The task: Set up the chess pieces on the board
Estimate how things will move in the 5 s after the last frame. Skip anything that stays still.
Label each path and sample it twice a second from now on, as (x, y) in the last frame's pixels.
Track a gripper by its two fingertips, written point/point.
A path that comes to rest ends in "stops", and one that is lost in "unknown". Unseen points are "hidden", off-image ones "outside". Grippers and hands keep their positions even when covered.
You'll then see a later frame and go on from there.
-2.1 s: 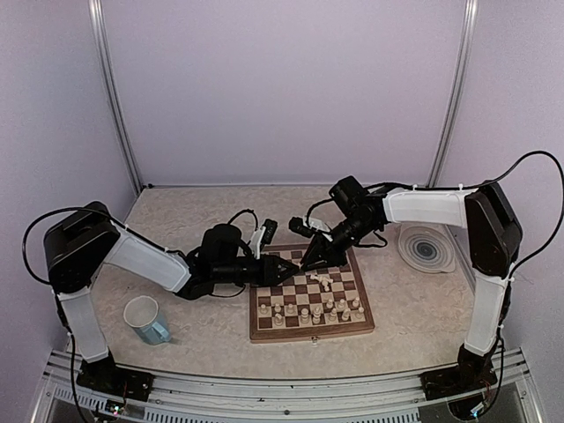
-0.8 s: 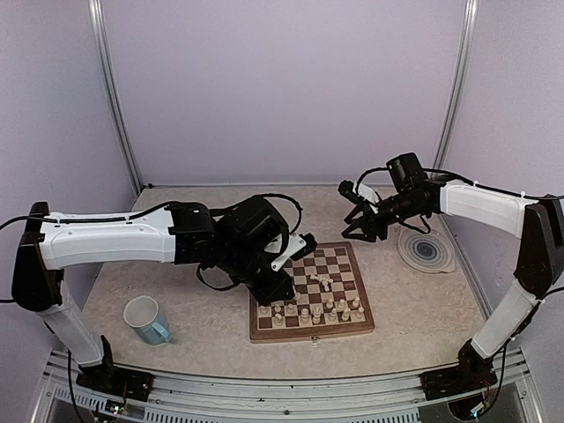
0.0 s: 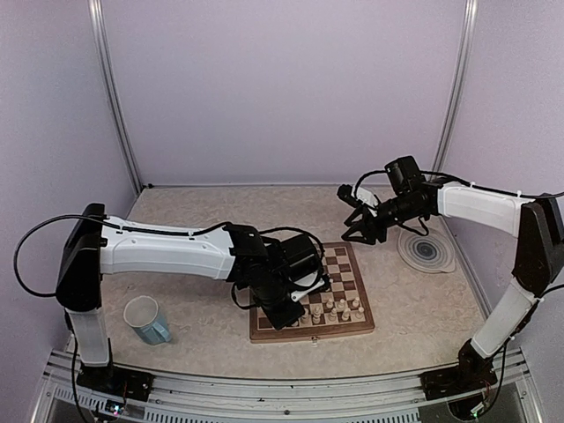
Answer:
white chess rook: hidden hidden hidden hidden (317, 277) (317, 277) (314, 274) (315, 272) (311, 271) (285, 282) hidden
robot's left gripper: (289, 319)/(291, 322) (288, 319)/(290, 322) (290, 315)/(295, 321) (289, 308)/(296, 319) (289, 236)/(304, 245) (288, 241)/(301, 243) (295, 263)/(306, 264) (304, 269)/(312, 268) (310, 269)/(312, 269) (285, 256)/(288, 256) (263, 305)/(266, 307)
robot's right gripper: (344, 238)/(347, 224) (343, 241)/(346, 227) (343, 241)/(346, 228) (344, 243)/(347, 229) (342, 281)/(343, 269) (331, 288)/(333, 277) (327, 282)/(327, 279) (325, 276)/(326, 273) (325, 275)/(325, 272) (325, 281)/(325, 278) (324, 281)/(324, 277)

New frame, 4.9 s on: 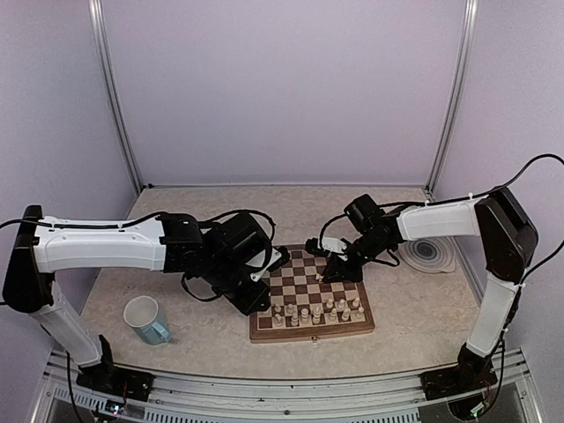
white chess pawn: (320, 278) (320, 278) (320, 278) (320, 278) (319, 276) (316, 259) (316, 255) (318, 255) (319, 252) (322, 238) (325, 223)
robot's left gripper: (263, 305)/(266, 307) (260, 316)/(263, 318) (265, 317)/(268, 320) (263, 315)/(271, 323) (265, 258)/(279, 266) (285, 233)/(299, 235) (304, 256)/(314, 256) (314, 258)/(317, 258) (317, 257)/(319, 257) (321, 231)/(322, 229) (323, 222)/(323, 220)
robot's right gripper: (324, 281)/(324, 277) (324, 281)/(324, 277) (323, 281)/(323, 277) (323, 281)/(323, 277) (324, 281)/(324, 278) (319, 260)/(319, 257) (319, 258)/(318, 254) (320, 259)/(320, 255) (321, 262)/(320, 255) (340, 211)/(339, 200) (336, 218)/(332, 206)

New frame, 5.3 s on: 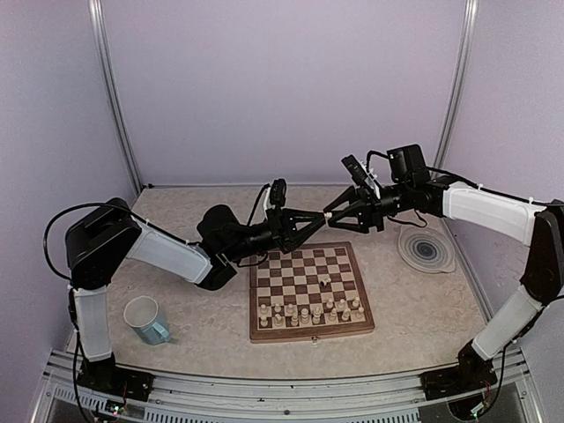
white chess pawn: (327, 215) (324, 214) (321, 213) (319, 221) (312, 283) (313, 299) (315, 302) (316, 306) stops
robot's left gripper: (324, 220)/(323, 218) (324, 220)/(323, 218) (322, 230)/(322, 222) (234, 148)/(263, 143) (192, 173)/(224, 173) (193, 176)/(224, 176) (193, 176)/(224, 177) (194, 180)/(226, 182) (196, 182)/(228, 184) (199, 181)/(229, 183) (255, 213)/(276, 222)
robot's right gripper: (329, 223)/(325, 213) (327, 220)/(325, 215) (326, 215)/(326, 212) (320, 227)/(320, 224) (316, 291)/(315, 288) (318, 299)/(317, 296) (319, 304)/(318, 301) (320, 309)/(318, 304) (321, 310)/(318, 301) (329, 281)/(327, 271) (342, 271)/(343, 261)

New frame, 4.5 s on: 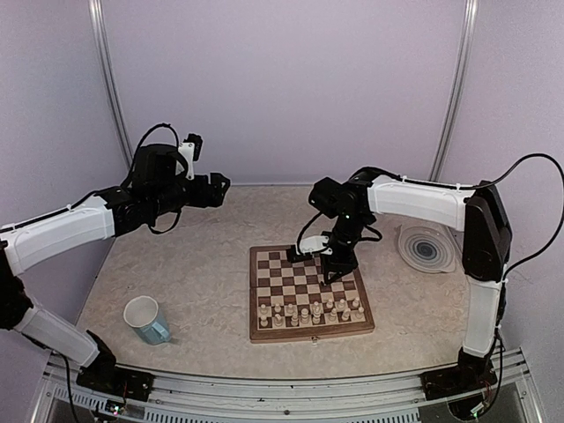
white chess pawn: (325, 281) (325, 281) (325, 281) hidden hidden hidden hidden (338, 232) (337, 231) (334, 233) (313, 247)
robot's left gripper: (198, 181)/(228, 183) (249, 209)/(270, 217) (313, 254)/(329, 265) (315, 274)/(326, 283) (318, 279)/(326, 285) (320, 280)/(324, 282) (322, 255)/(326, 258) (333, 235)/(337, 238) (332, 234)/(336, 237) (321, 229)/(336, 241) (222, 155)/(245, 159)
robot's right gripper: (327, 283)/(325, 272) (341, 274)/(341, 264) (355, 238)/(359, 226) (357, 239)/(362, 228) (357, 239)/(362, 227) (356, 239)/(362, 228) (352, 210)/(356, 204) (340, 228)/(338, 225) (338, 231)/(336, 230) (336, 229)/(336, 228) (312, 245)/(312, 242)

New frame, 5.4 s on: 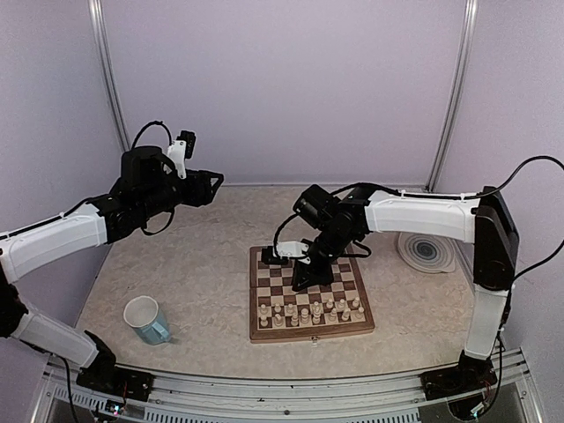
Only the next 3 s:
white chess pawn: (295, 291) (300, 302) (303, 307) stops
robot's left gripper: (201, 175)/(222, 178) (206, 177)/(226, 179) (208, 179)/(228, 182) (210, 180)/(229, 183) (211, 179)/(231, 182) (212, 184)/(233, 188) (200, 170)/(226, 173)
robot's right gripper: (296, 288)/(295, 284) (300, 300)/(300, 297) (303, 306)/(302, 303) (303, 310)/(303, 305) (303, 310)/(302, 302) (327, 244)/(328, 234) (393, 180)/(413, 157)

